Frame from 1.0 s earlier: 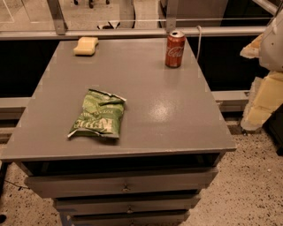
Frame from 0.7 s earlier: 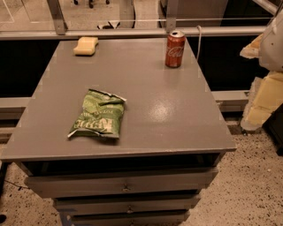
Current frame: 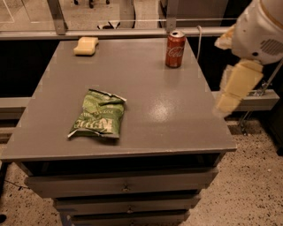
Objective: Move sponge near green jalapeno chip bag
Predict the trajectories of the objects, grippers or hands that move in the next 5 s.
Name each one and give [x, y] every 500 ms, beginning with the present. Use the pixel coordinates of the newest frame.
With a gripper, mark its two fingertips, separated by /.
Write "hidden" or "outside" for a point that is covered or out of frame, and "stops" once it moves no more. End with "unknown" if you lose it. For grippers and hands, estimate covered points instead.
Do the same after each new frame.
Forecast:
robot gripper: [218, 114]/[216, 44] [160, 93]/[164, 30] [141, 86]/[147, 25] [120, 82]/[131, 27] [104, 76]/[118, 30] [91, 70]/[105, 35] [78, 63]/[93, 39] [77, 62]/[90, 39] [76, 60]/[88, 39] [76, 58]/[85, 41] [78, 51]/[80, 45]

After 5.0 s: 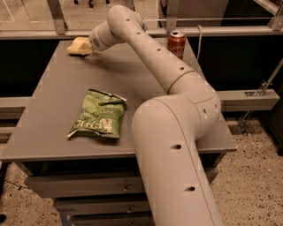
yellow sponge: [81, 46] [80, 45] [84, 45] [92, 51] [110, 61] [129, 74] [145, 89] [146, 99] [145, 102] [144, 104] [143, 106]
robot gripper: [78, 51]/[80, 45] [79, 48]/[80, 44] [86, 48]/[87, 44] [97, 53]/[98, 49] [118, 64]/[118, 59] [139, 76]/[138, 70] [157, 90]/[155, 83] [159, 100]/[157, 93] [158, 103]/[155, 95] [168, 110]/[160, 84] [177, 116]/[165, 72]

